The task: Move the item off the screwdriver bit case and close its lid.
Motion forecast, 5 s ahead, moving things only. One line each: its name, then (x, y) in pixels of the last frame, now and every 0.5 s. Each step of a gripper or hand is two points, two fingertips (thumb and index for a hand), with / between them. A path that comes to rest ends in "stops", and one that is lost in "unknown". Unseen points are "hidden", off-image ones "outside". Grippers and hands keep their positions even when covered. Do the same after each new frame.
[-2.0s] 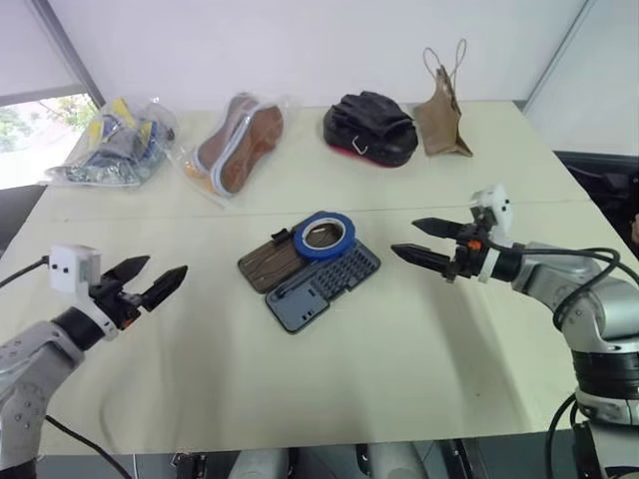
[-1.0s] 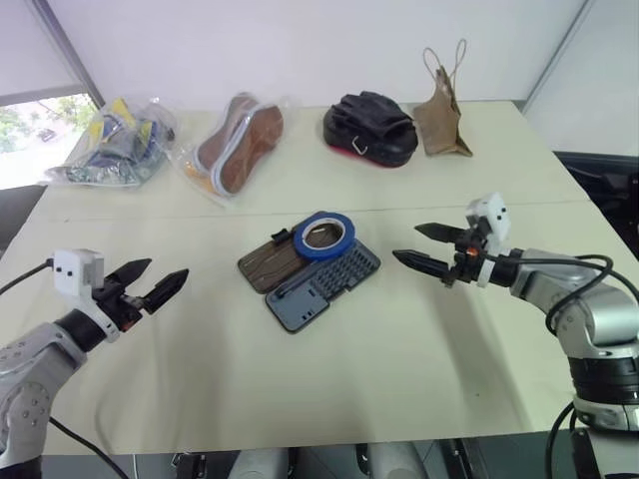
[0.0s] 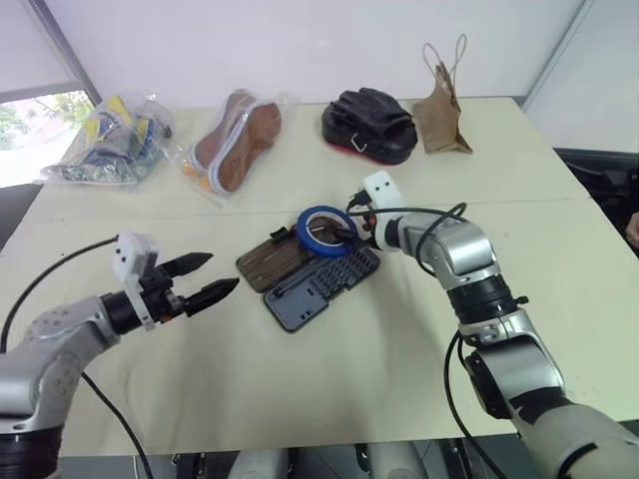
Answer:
blue tape roll: (326, 232) (326, 233) (369, 227) (476, 221) (490, 226) (503, 233) (514, 237) stops
screwdriver bit case: (308, 270) (308, 270) (307, 270) (306, 270) (306, 270) (306, 270) (314, 269) (315, 275) (314, 300) (307, 315) (308, 314)
left gripper: (213, 254)/(240, 279) (208, 253)/(238, 275) (217, 250)/(247, 274) (242, 244)/(270, 274) (229, 235)/(257, 256) (214, 222)/(244, 236) (244, 230)/(265, 245) (269, 240)/(276, 251) (281, 254)/(283, 258) (285, 263)/(287, 267) (282, 237)/(283, 272)
right gripper: (345, 219)/(332, 232) (345, 221)/(339, 227) (388, 217)/(385, 221) (497, 212)/(493, 219) (523, 177)/(510, 187) (531, 128)/(487, 151) (417, 192)/(393, 219) (411, 204)/(385, 231) (416, 209)/(391, 237) (407, 249)/(391, 288) (402, 254)/(389, 293)

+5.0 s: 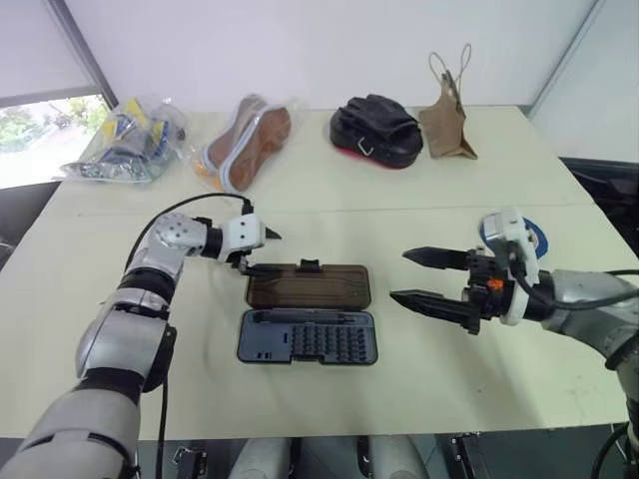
blue tape roll: (514, 237) (502, 233) (510, 235) (513, 237) (511, 237) (502, 238) (504, 237) (504, 237) (506, 237) stops
screwdriver bit case: (308, 314) (303, 312) (308, 312) (310, 312) (309, 313) (307, 312) (316, 296) (313, 299) (311, 307) (314, 319) (313, 327)
small orange and green toy: hidden hidden hidden hidden hidden (576, 164) (635, 251) (626, 230) (616, 221) hidden hidden
left gripper: (282, 237)/(283, 272) (258, 237)/(263, 264) (256, 304)/(258, 315) (259, 336)/(259, 340) (262, 339)/(262, 344) (262, 329)/(262, 333) (256, 276)/(258, 280) (242, 227)/(244, 231) (273, 246)/(275, 250) (276, 232)/(277, 236) (277, 211)/(278, 214)
right gripper: (402, 254)/(389, 293) (401, 257)/(389, 296) (388, 250)/(374, 288) (373, 249)/(362, 281) (360, 262)/(354, 276) (354, 265)/(352, 270) (359, 244)/(359, 248) (356, 240)/(354, 252) (358, 232)/(353, 259) (367, 228)/(357, 257) (358, 253)/(349, 284)
human hand: outside (631, 232)/(635, 245) outside outside outside (561, 148)/(550, 138) outside (626, 224)/(617, 237) (619, 209)/(603, 222) outside outside

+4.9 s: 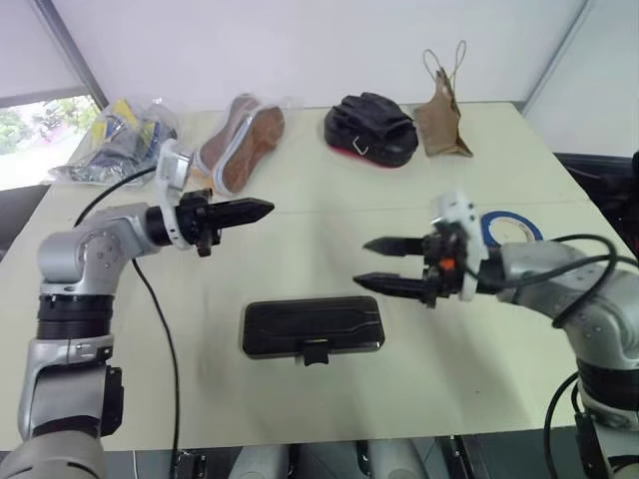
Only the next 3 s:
blue tape roll: (510, 236) (509, 236) (508, 236) (507, 236) (496, 234) (498, 236) (506, 239)
screwdriver bit case: (313, 327) (313, 327) (312, 326) (312, 325) (295, 330) (300, 327) (313, 311)
left gripper: (274, 205)/(275, 208) (290, 237)/(290, 240) (306, 269)/(305, 272) (319, 296)/(318, 299) (302, 299)/(299, 302) (307, 294)/(304, 297) (332, 273)/(332, 277)
right gripper: (362, 245)/(352, 278) (341, 281)/(334, 304) (319, 316)/(316, 330) (303, 344)/(303, 350) (283, 348)/(283, 354) (295, 340)/(294, 346) (327, 317)/(326, 323)
human hand: outside outside outside (626, 229)/(626, 244) (621, 242)/(626, 255) (629, 240)/(619, 246) (627, 243)/(631, 257)

